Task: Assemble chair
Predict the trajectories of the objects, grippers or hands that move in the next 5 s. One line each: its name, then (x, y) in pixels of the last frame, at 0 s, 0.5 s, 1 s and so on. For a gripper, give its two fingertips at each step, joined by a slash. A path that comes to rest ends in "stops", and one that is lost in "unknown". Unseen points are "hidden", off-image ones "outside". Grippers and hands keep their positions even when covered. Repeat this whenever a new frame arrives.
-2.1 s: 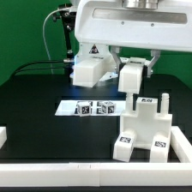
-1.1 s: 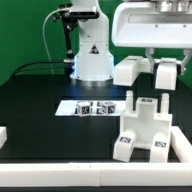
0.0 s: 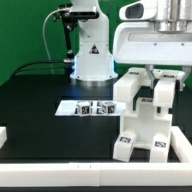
white chair backrest: (148, 84) (149, 84) (149, 84) (149, 84) (148, 85) (147, 88) (146, 91) (145, 95) (141, 102) (139, 106) (139, 106)
white chair seat with legs: (144, 131) (144, 131) (144, 131) (144, 131) (144, 131) (143, 131) (143, 131) (142, 131) (138, 132) (135, 132) (135, 132)
gripper: (159, 88)/(175, 89) (160, 88)/(176, 89) (163, 86)/(179, 87) (161, 88)/(177, 89) (159, 88)/(174, 88) (159, 89)/(175, 89) (159, 95)/(175, 95) (153, 103)/(169, 104) (154, 104)/(175, 104) (149, 102)/(185, 103) (147, 71)/(185, 70)

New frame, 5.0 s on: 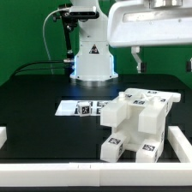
gripper: (147, 71)/(185, 70) (146, 73)/(184, 72) (133, 65)/(168, 63) (127, 68)/(160, 65) (110, 77)/(138, 73) (96, 82)/(121, 78) (96, 85)/(121, 82) (98, 91)/(121, 89) (102, 94)/(125, 91) (95, 97)/(118, 95) (95, 106)/(118, 105)

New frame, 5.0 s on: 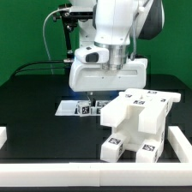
white cube nut with markers: (109, 108) (109, 108) (109, 104) (104, 94) (98, 83) (96, 71) (103, 65) (109, 62) (119, 64) (131, 69) (146, 77)
gripper: (95, 106)/(118, 105) (101, 109)/(123, 108) (105, 109)/(119, 109) (98, 94)/(108, 93) (93, 90)/(104, 89) (89, 72)/(102, 70) (92, 71)/(105, 70) (104, 62)/(117, 62) (115, 64)/(128, 63) (119, 67)/(133, 67) (137, 77)/(153, 78)

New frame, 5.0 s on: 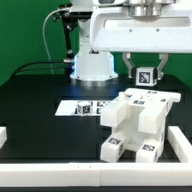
white cube nut with markers: (146, 77) (151, 81) (155, 87) (158, 90) (159, 90) (158, 90) (156, 93) (156, 94) (157, 94) (158, 95) (159, 95)
gripper: (137, 77)/(153, 78) (144, 81)/(160, 82) (146, 88)/(162, 90) (150, 91)/(166, 92) (150, 91)/(166, 92) (150, 91)/(165, 93) (148, 95)/(163, 97) (148, 95)/(163, 97) (149, 95)/(163, 97) (151, 95)/(162, 97) (147, 92)/(176, 98)

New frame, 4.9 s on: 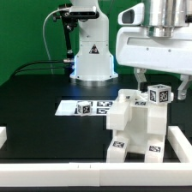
white chair backrest: (140, 108) (140, 108) (140, 108) (140, 108) (141, 108) (144, 109) (144, 109) (144, 109) (144, 109) (146, 109) (148, 109)
white chair seat with legs: (138, 134) (138, 134) (138, 134) (138, 134) (139, 134) (142, 135) (143, 135) (143, 135) (143, 135) (145, 135) (147, 136)
white cube nut with markers: (159, 95) (159, 95) (159, 95) (160, 95) (160, 95) (162, 95) (163, 96) (163, 96) (164, 96) (164, 96) (166, 96)
gripper: (146, 92)/(173, 98) (144, 93)/(180, 96) (144, 94)/(180, 96) (154, 94)/(170, 96) (155, 94)/(169, 97) (159, 94)/(169, 97) (154, 92)/(176, 98) (148, 92)/(183, 97) (150, 94)/(179, 95) (157, 94)/(173, 96) (160, 94)/(171, 96)

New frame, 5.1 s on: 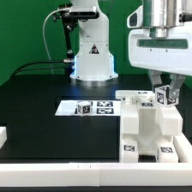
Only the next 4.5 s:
white chair backrest: (148, 109) (149, 109) (149, 109) (150, 110) (152, 110) (153, 110) (154, 111) stops
white chair seat with legs: (148, 136) (148, 136) (148, 136) (150, 136) (151, 136) (153, 137) (154, 138) stops
white cube nut with markers: (167, 96) (167, 97) (167, 97) (169, 96) (170, 96) (171, 97) (172, 97) stops
gripper: (160, 94)/(171, 96) (157, 93)/(178, 98) (151, 94)/(187, 96) (156, 96)/(190, 96) (165, 95)/(180, 96) (165, 95)/(179, 97) (169, 96)/(177, 98) (165, 95)/(186, 98) (158, 96)/outside (157, 98)/outside

